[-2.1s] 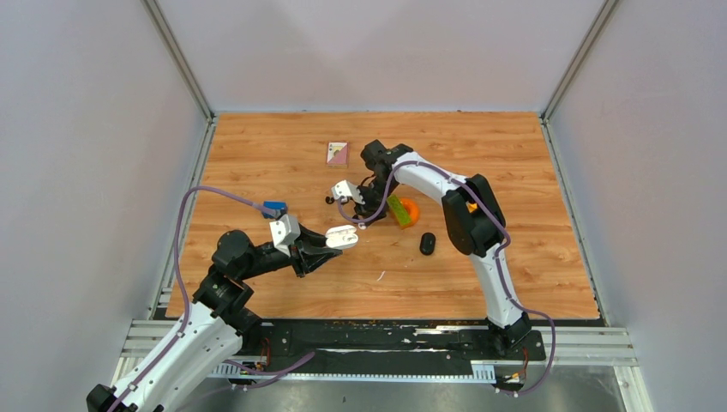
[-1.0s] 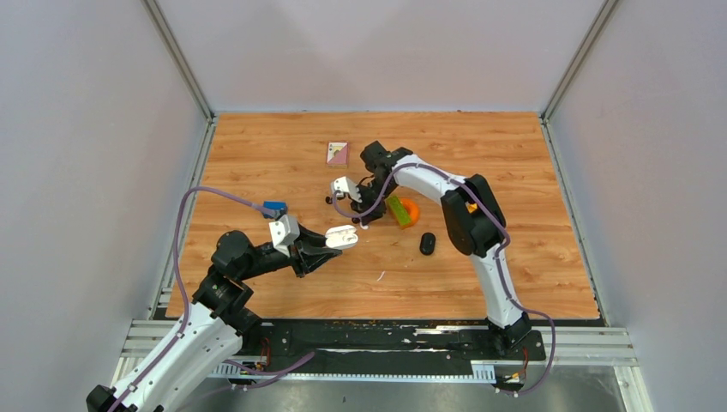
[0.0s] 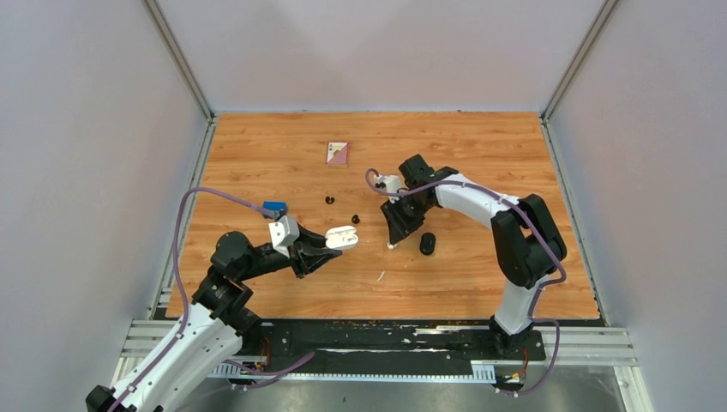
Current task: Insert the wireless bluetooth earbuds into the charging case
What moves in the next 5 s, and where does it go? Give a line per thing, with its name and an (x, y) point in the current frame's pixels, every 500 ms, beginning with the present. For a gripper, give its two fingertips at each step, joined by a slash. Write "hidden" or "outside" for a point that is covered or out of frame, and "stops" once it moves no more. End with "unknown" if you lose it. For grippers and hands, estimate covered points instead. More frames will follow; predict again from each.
white charging case: (341, 237) (342, 237) (344, 238) (344, 239) (344, 238) (344, 239) (344, 240) (344, 240) (338, 234) (323, 221) (320, 217)
robot's left gripper: (339, 243)/(342, 250) (339, 243)/(342, 250) (340, 243)/(343, 251) (342, 244)/(345, 252) (342, 243)/(344, 250) (341, 245)/(344, 252) (341, 246)/(344, 253) (341, 246)/(344, 253) (337, 244)/(340, 252) (320, 227)/(325, 232) (318, 225)/(323, 230)
robot's right gripper: (392, 242)/(398, 238) (395, 248)/(401, 245) (390, 252)/(398, 246) (393, 232)/(399, 223) (396, 234)/(394, 228) (391, 250)/(387, 243) (391, 251)/(388, 244) (395, 255)/(391, 248) (387, 241)/(384, 234) (390, 244)/(386, 236) (388, 249)/(385, 241)

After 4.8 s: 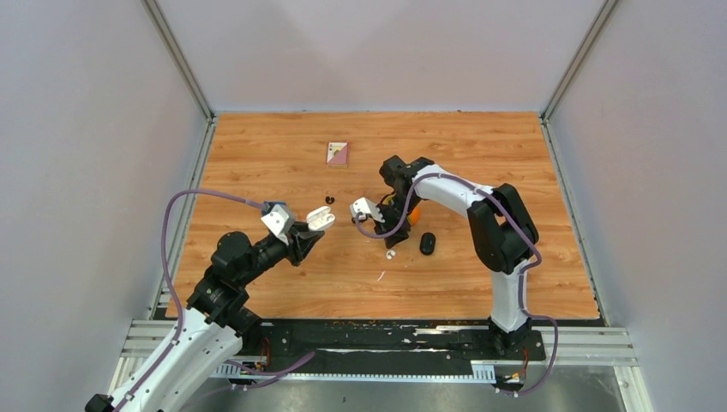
white charging case: (320, 217) (320, 217) (320, 217) (320, 217) (321, 219) (324, 221) (336, 228) (337, 233) stops
white earbud: (391, 254) (391, 254) (392, 257) (392, 258) (393, 258) (397, 257) (396, 220) hidden hidden hidden hidden
robot's left gripper: (318, 225)/(323, 231) (318, 225)/(323, 230) (318, 225)/(323, 231) (318, 225)/(324, 231) (319, 226)/(324, 232) (321, 227)/(326, 233) (334, 235)/(338, 242) (338, 239)/(341, 246) stops
robot's right gripper: (388, 247)/(384, 239) (390, 251)/(386, 243) (394, 257)/(391, 251) (390, 256)/(389, 253) (391, 257)/(390, 254) (401, 257)/(401, 256) (404, 217)/(404, 216) (357, 218)/(356, 217) (339, 243)/(339, 242) (329, 239)/(329, 238) (330, 234)/(330, 233)

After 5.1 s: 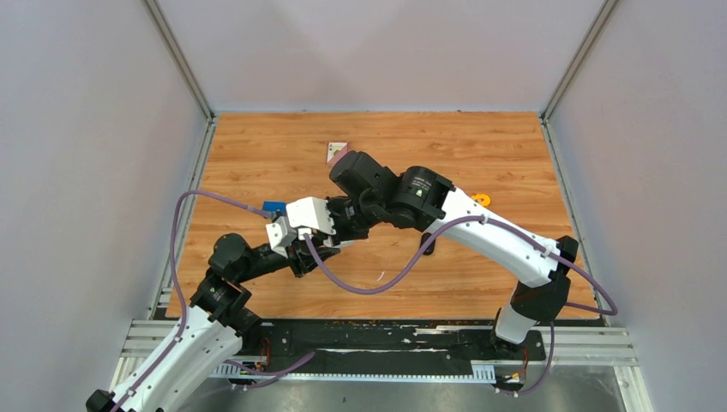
white charging case: (338, 238) hidden hidden (331, 241) hidden (334, 230) (346, 230) (350, 240) (345, 251) stops
robot's left gripper: (337, 240)/(340, 248) (336, 241)/(339, 248) (336, 240)/(339, 248) (337, 241)/(339, 248) (333, 236)/(336, 243) (331, 232)/(335, 239) (341, 235)/(346, 238) (349, 255)/(354, 254) (340, 258)/(348, 257) (313, 242)/(327, 242) (316, 250)/(330, 252)
robot's right gripper: (330, 235)/(330, 234) (330, 238)/(330, 237) (332, 242)/(330, 234) (352, 258)/(340, 215) (348, 258)/(337, 220) (371, 206)/(374, 168) (415, 244)/(422, 227) (417, 230)/(428, 208) (419, 230)/(432, 208) (432, 223)/(447, 206) (443, 233)/(454, 217)

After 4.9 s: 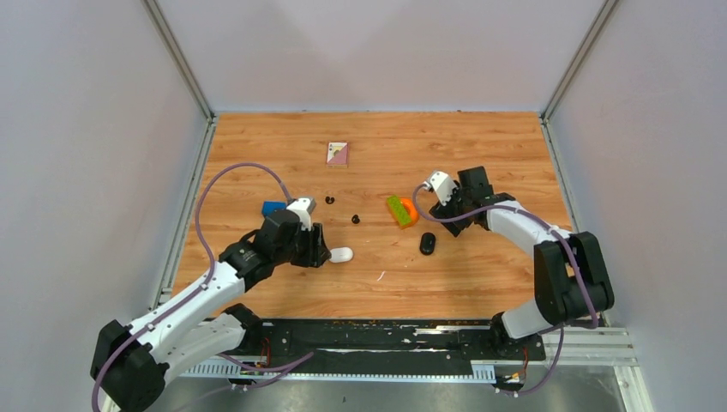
robot's left gripper: (316, 252)/(330, 254) (325, 247)/(338, 251) (362, 238)/(375, 244) (426, 235)/(444, 242) (414, 240)/(432, 248) (419, 240)/(435, 247) (419, 238)/(429, 243) (417, 236)/(427, 241) (383, 244)/(392, 252) (392, 243)/(397, 255) (404, 244)/(410, 257)
robot's right gripper: (446, 226)/(458, 211) (429, 248)/(436, 229) (434, 228)/(445, 213) (468, 195)/(490, 184) (467, 195)/(489, 185) (466, 197)/(488, 187) (465, 197)/(487, 187) (462, 199)/(483, 188) (447, 213)/(461, 204) (417, 236)/(422, 230) (416, 238)/(421, 235)

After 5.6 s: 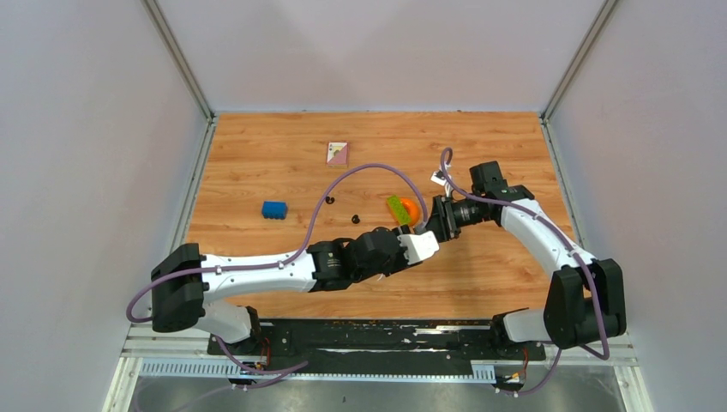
black charging case: hidden hidden (406, 238) (404, 230) (403, 229) (404, 232) (397, 242) (388, 256) (379, 266) (371, 274) (373, 273)
robot's left gripper: (405, 241)/(410, 253) (404, 240)/(410, 253) (364, 232)/(383, 252) (387, 242)/(395, 254) (399, 239)/(402, 249) (409, 234)/(410, 242) (410, 237)/(411, 242) (389, 256)/(390, 265) (375, 263)/(377, 272) (370, 273)/(372, 281) (378, 267)/(380, 276)
robot's right gripper: (414, 243)/(416, 242) (413, 244)/(414, 243) (413, 236)/(414, 234) (414, 227)/(413, 222) (413, 230)/(412, 226) (413, 234)/(412, 230) (414, 237)/(412, 231) (402, 247)/(399, 227) (389, 264)/(382, 244) (385, 279)/(380, 260) (376, 275)/(372, 257)

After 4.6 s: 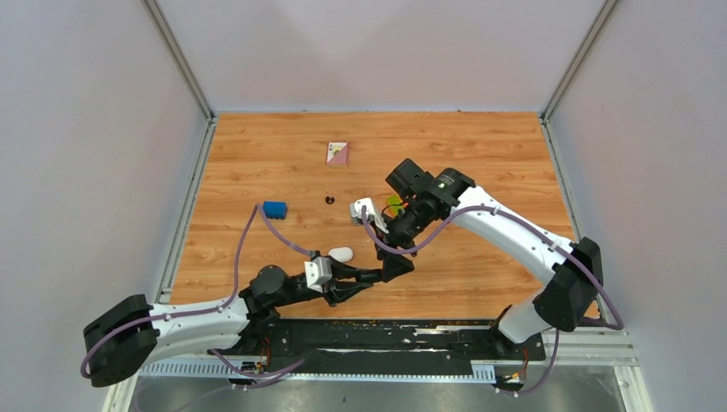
black charging case: (370, 275) (373, 273) (378, 272) (377, 269) (374, 266) (374, 264) stops
robot's left gripper: (371, 273)/(373, 282) (378, 267)/(379, 275) (377, 271)/(378, 280) (377, 267)/(378, 276) (377, 264)/(379, 273) (379, 263)/(381, 271) (376, 260)/(379, 270) (378, 258)/(382, 271) (377, 256)/(381, 269) (380, 257)/(384, 269) (383, 260)/(385, 268)
robot's right gripper: (383, 280)/(378, 261) (376, 272)/(372, 254) (374, 262)/(370, 243) (382, 267)/(376, 249) (383, 271)/(379, 260) (382, 270)/(380, 262) (381, 267)/(378, 259) (382, 264)/(380, 257) stops

